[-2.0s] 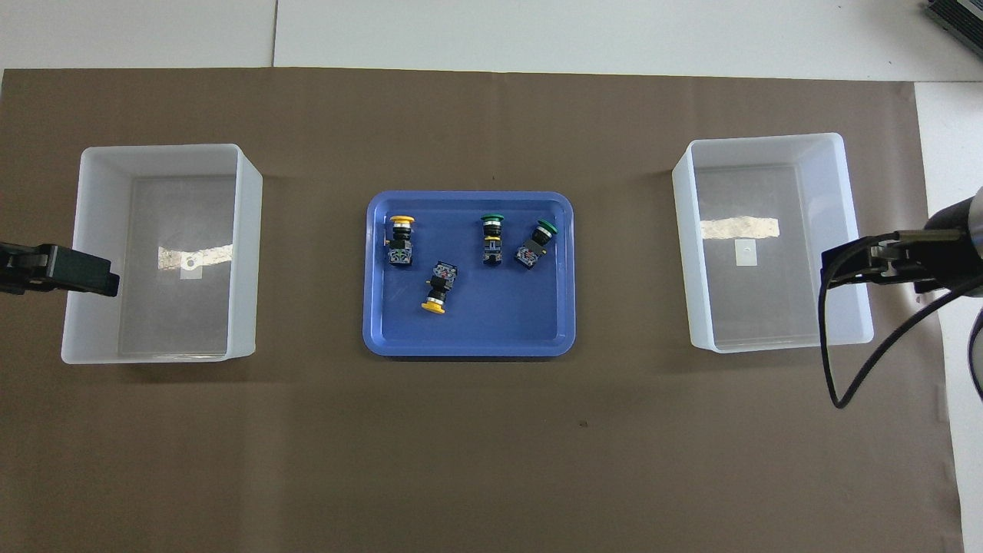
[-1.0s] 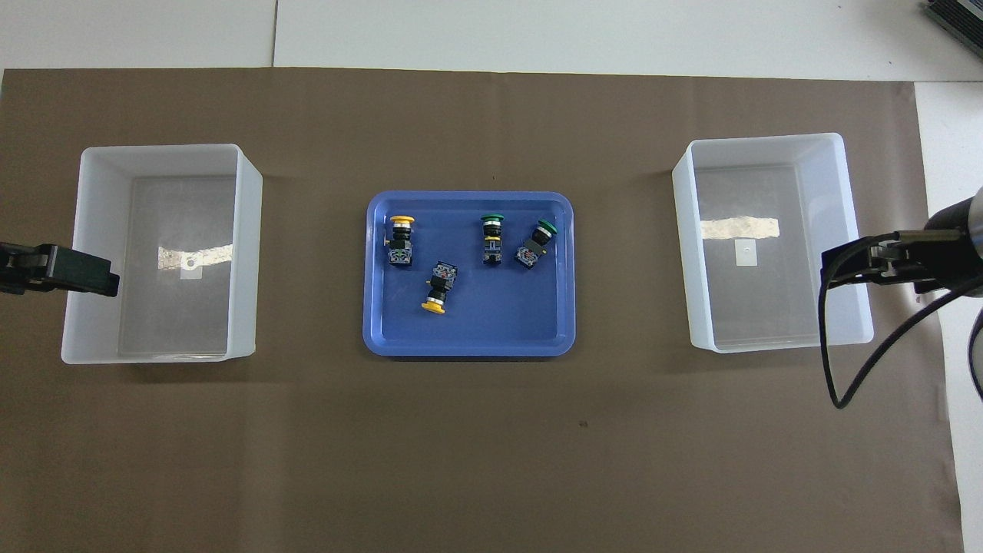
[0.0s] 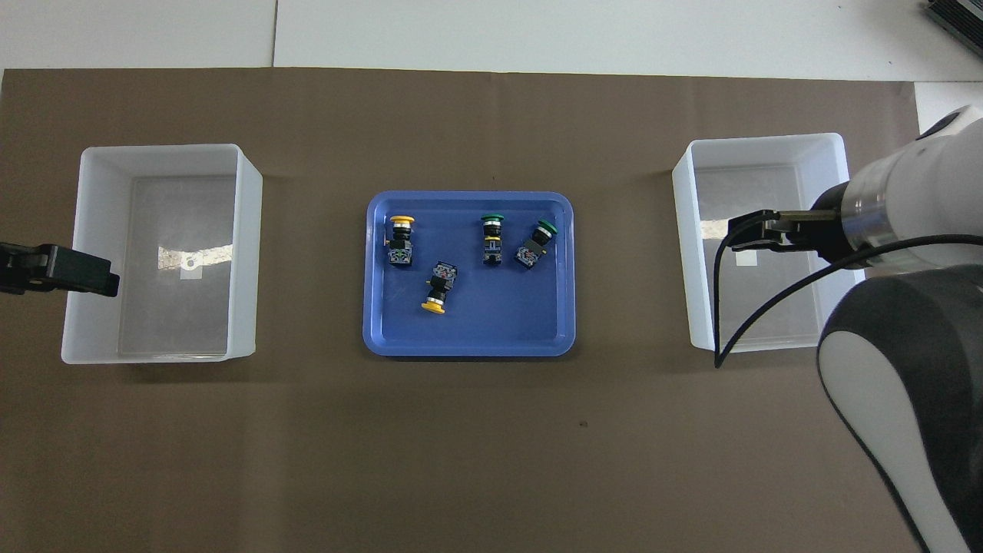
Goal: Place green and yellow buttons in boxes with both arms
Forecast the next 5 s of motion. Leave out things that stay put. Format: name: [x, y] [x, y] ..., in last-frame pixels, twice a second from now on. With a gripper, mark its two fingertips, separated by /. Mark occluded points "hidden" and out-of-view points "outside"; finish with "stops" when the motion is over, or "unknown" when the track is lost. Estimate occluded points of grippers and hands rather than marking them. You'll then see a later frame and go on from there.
green button: [536, 244] [536, 244] [536, 244] [536, 244] hidden hidden hidden [576, 233] [669, 222] [730, 203] [752, 195]
robot's left gripper: [107, 284]/[18, 284] [107, 284]/[18, 284] [107, 284]/[18, 284] [106, 280]/[17, 280] [105, 257]/[16, 256] [118, 262]/[32, 261] [134, 262]/[50, 262] [225, 251]/[149, 253] [366, 236]/[304, 247] [444, 256]/[388, 272] [464, 265]/[411, 280]
robot's right gripper: [818, 246]/[739, 241] [698, 235]/[629, 220] [602, 247]/[544, 223] [573, 256]/[525, 231] [554, 258]/[516, 235] [551, 256]/[519, 237] [539, 255]/[520, 243] [586, 240]/[564, 227] [687, 233]/[661, 226] [753, 212]/[728, 211] [771, 201]/[747, 200]

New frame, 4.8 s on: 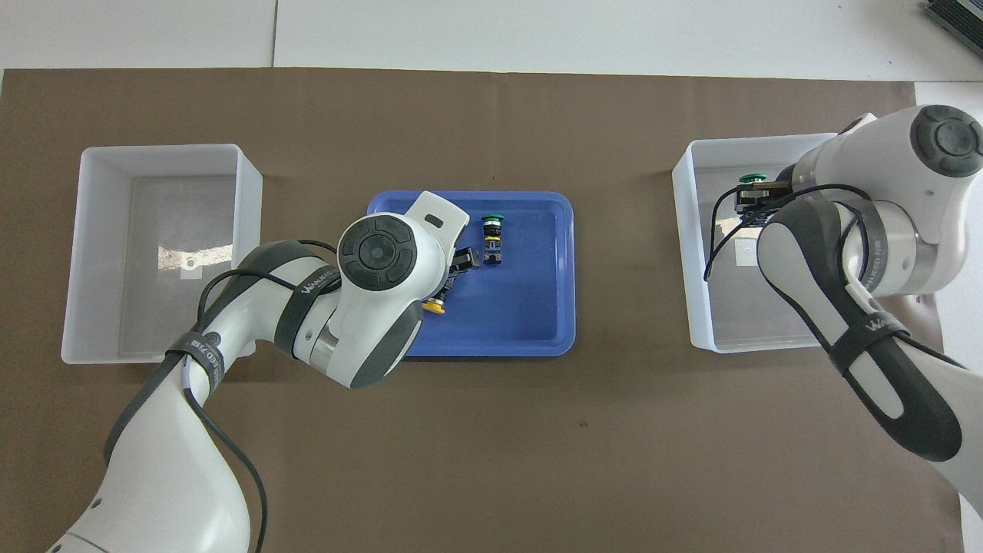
yellow button: [439, 287] hidden hidden hidden hidden [374, 246] [233, 236] [127, 238] [154, 258] [180, 276] [180, 276]
robot's left gripper: [458, 262]/[405, 277] [466, 266]/[414, 280] [472, 273]/[423, 285] [469, 278]/[434, 286] [458, 273]/[435, 279] [386, 230]/[360, 238] [244, 213]/[216, 221] [141, 232]/[114, 237] [182, 267]/[152, 272] [185, 255]/[126, 263] [169, 194]/[99, 206]
robot's right gripper: [766, 208]/[742, 207] [773, 195]/[750, 194] [768, 187]/[745, 186] [785, 175]/[732, 174] [779, 163]/[718, 162] [680, 181]/[620, 178] [578, 206]/[521, 203] [525, 221]/[475, 220] [525, 234]/[482, 233] [510, 234]/[490, 234] [566, 198]/[546, 196]

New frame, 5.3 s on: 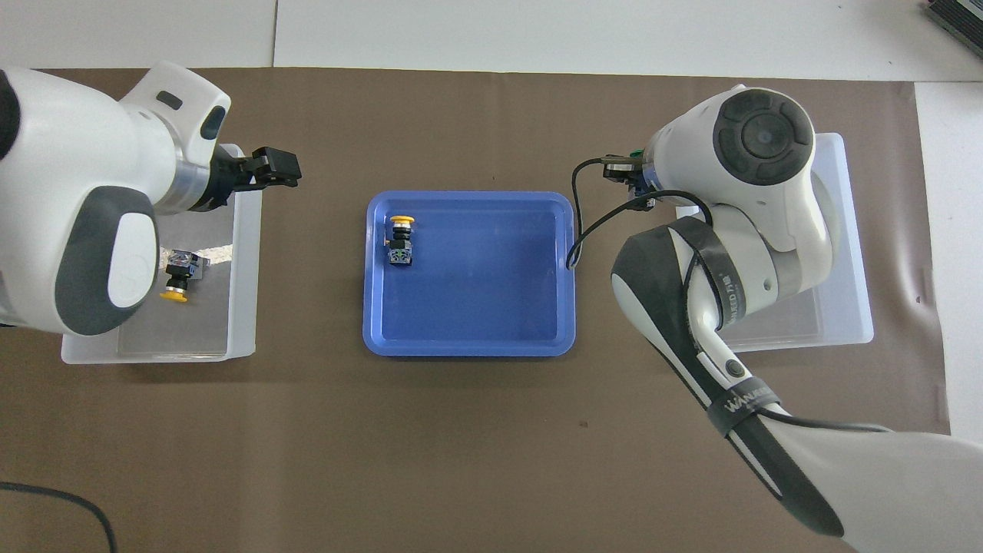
green button: [641, 181] [724, 177] [772, 177] [773, 184] [771, 189] stops
yellow button: [401, 240] [401, 240] [401, 240] hidden hidden [389, 227] [280, 201] [170, 229] [194, 285] [207, 296] [207, 296]
robot's left gripper: [285, 176]/[219, 195] [386, 190]/[330, 207] [428, 217]/[376, 230] [437, 235]/[386, 247] [427, 236]/[399, 243] [417, 228]/[394, 234] [286, 197]/[259, 207] [162, 228]/[135, 234] [205, 290]/[181, 294] [211, 281]/[156, 286] [170, 241]/[104, 245]
robot's right gripper: [651, 179]/[630, 177] [751, 176]/[729, 175] [784, 176]/[765, 175] [783, 185]/[764, 185] [788, 186]/[757, 186] [805, 179]/[749, 179] [808, 186]/[743, 181] [845, 200]/[770, 192] [873, 241]/[793, 235] [873, 246]/[793, 244] [891, 241]/[809, 242]

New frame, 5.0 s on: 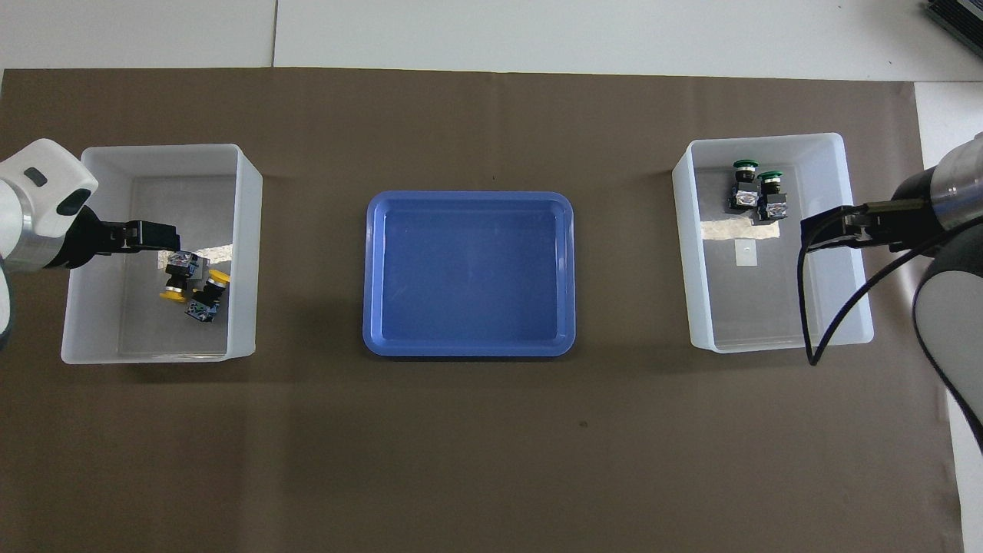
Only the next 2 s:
robot's left gripper: [172, 241]/[107, 246] [138, 245]/[59, 244] [107, 247]/[22, 245] [85, 253]/outside [91, 256]/[2, 255]
robot's right gripper: [891, 241]/[809, 243] [890, 241]/[808, 242] [912, 244]/[828, 243] [923, 247]/[839, 245] [916, 252]/[832, 251]

